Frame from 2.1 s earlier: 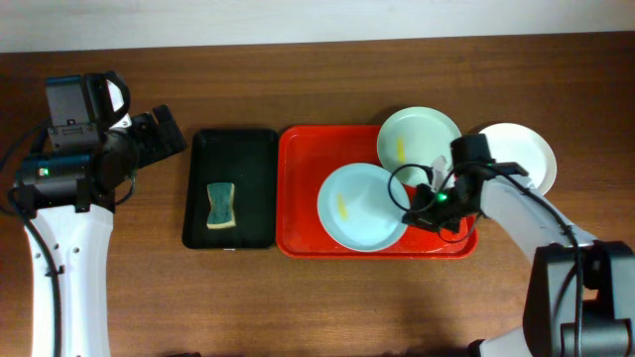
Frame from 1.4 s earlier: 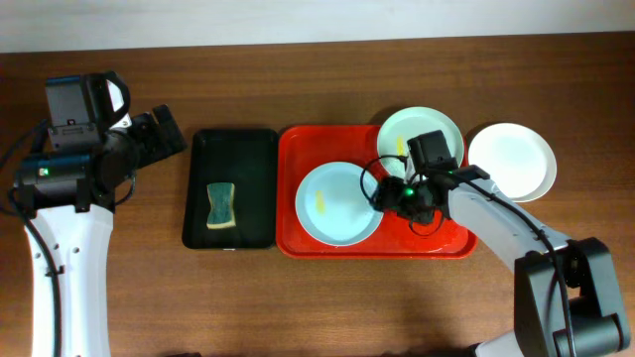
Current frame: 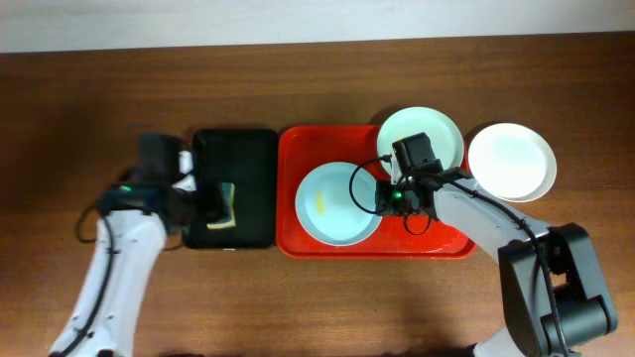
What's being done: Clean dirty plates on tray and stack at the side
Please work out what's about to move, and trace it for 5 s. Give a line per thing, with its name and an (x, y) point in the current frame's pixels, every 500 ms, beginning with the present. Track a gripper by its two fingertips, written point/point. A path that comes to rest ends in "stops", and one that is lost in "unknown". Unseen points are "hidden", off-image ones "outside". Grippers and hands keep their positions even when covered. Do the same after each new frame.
green and yellow sponge: (220, 205) (220, 205) (220, 205) (220, 205) (221, 206) (218, 174) (226, 174) (227, 174) (228, 174) (241, 165) (278, 163)
robot's left gripper: (183, 214)/(218, 203) (219, 203)/(237, 201) (214, 205)/(230, 204) (210, 207)/(222, 205) (220, 209)/(220, 209) (216, 172)/(216, 172) (224, 174)/(224, 174) (224, 175)/(224, 175) (225, 176)/(225, 176) (233, 172)/(233, 172) (283, 163)/(283, 163)

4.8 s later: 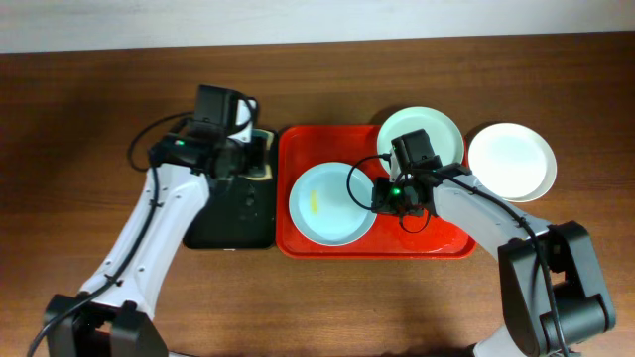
green and yellow sponge: (259, 155) (308, 176) (307, 181) (305, 188) (312, 183) (320, 178) (316, 184) (312, 189) (317, 177) (319, 184) (330, 198)
robot's left gripper: (256, 155)/(256, 155) (306, 174)/(306, 174) (306, 181)/(306, 181) (305, 189)/(305, 189) (310, 192)/(310, 192) (325, 195)/(325, 195) (313, 167)/(313, 167) (312, 194)/(312, 194) (338, 197)/(338, 197) (318, 186)/(318, 186) (338, 204)/(338, 204)

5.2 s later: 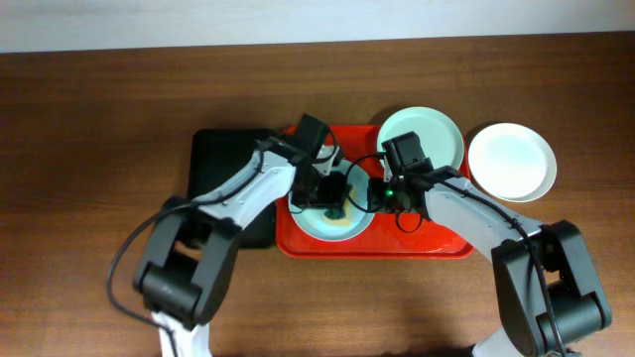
light blue plate: (331, 199) (331, 199) (331, 199) (331, 199) (331, 199) (331, 199) (331, 199) (331, 199) (332, 201) (332, 197) (324, 167)
green and yellow sponge: (337, 201) (316, 181) (319, 196) (315, 186) (335, 195) (261, 158) (229, 194) (229, 206) stops
robot's left gripper: (341, 202)/(341, 202) (309, 186)/(309, 186) (326, 199)/(326, 199) (316, 187)/(316, 187) (340, 196)/(340, 196) (257, 160)/(257, 160) (228, 197)/(228, 197) (208, 189)/(242, 185) (115, 133)/(170, 111) stops
robot's right gripper: (375, 199)/(375, 199) (375, 199)/(375, 199) (375, 199)/(375, 199) (375, 199)/(375, 199) (375, 199)/(375, 199) (374, 199)/(375, 199) (375, 199)/(375, 199) (369, 199)/(380, 200) (375, 202)/(376, 202) (378, 204)/(378, 204) (371, 163)/(371, 163)

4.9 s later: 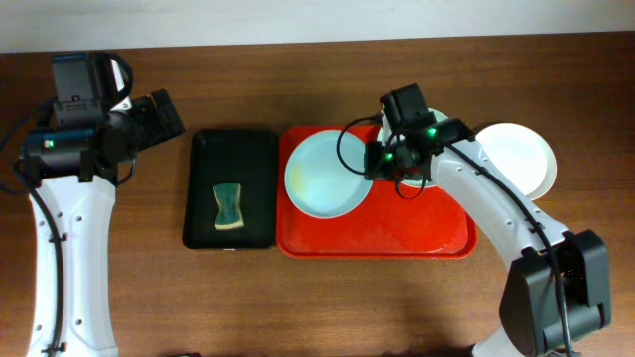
light blue plate: (328, 174) (306, 140) (243, 126) (227, 119) (223, 107) (266, 109) (393, 108) (525, 128) (530, 162) (513, 162) (513, 162)
robot's right gripper: (372, 168)/(372, 168) (350, 138)/(351, 138) (289, 115)/(289, 115) (254, 100)/(254, 100) (249, 88)/(250, 88) (304, 92)/(305, 92) (420, 105)/(420, 105) (591, 161)/(591, 162) (563, 185)/(563, 185) (525, 175)/(545, 198) (482, 177)/(503, 197)

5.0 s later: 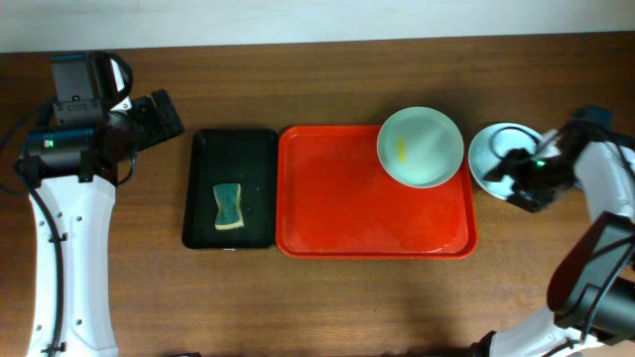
light green plate: (420, 147) (420, 147) (420, 147) (420, 147) (420, 147) (420, 147) (420, 147) (420, 147) (416, 133) stops
robot's right gripper: (482, 177)/(503, 197) (405, 191)/(434, 195) (404, 192)/(434, 194) (403, 190)/(434, 193) (401, 184)/(434, 187) (399, 174)/(432, 176) (441, 127)/(465, 131) (452, 134)/(462, 134) (458, 138)/(458, 138) (439, 150)/(456, 151) (441, 148)/(451, 153)

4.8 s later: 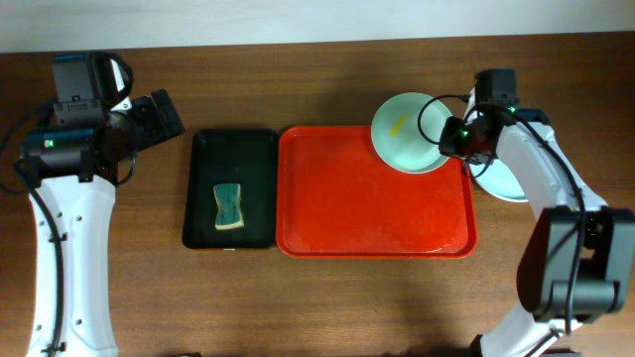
light green plate: (414, 133) (414, 133) (414, 133) (387, 164) (373, 179) (366, 185) stops
robot's left gripper: (116, 134)/(170, 112) (116, 134)/(170, 112) (116, 134)/(170, 112) (116, 134)/(170, 112) (116, 134)/(170, 112) (116, 134)/(170, 112) (116, 134)/(170, 112) (116, 134)/(170, 112) (112, 118)/(166, 96) (164, 187)/(213, 169) (228, 213)/(230, 213)
robot's right gripper: (442, 145)/(455, 149) (447, 147)/(456, 151) (447, 151)/(450, 153) (428, 168)/(428, 168) (405, 183)/(405, 183) (402, 181)/(413, 183) (406, 184)/(413, 186) (401, 183)/(419, 186) stops

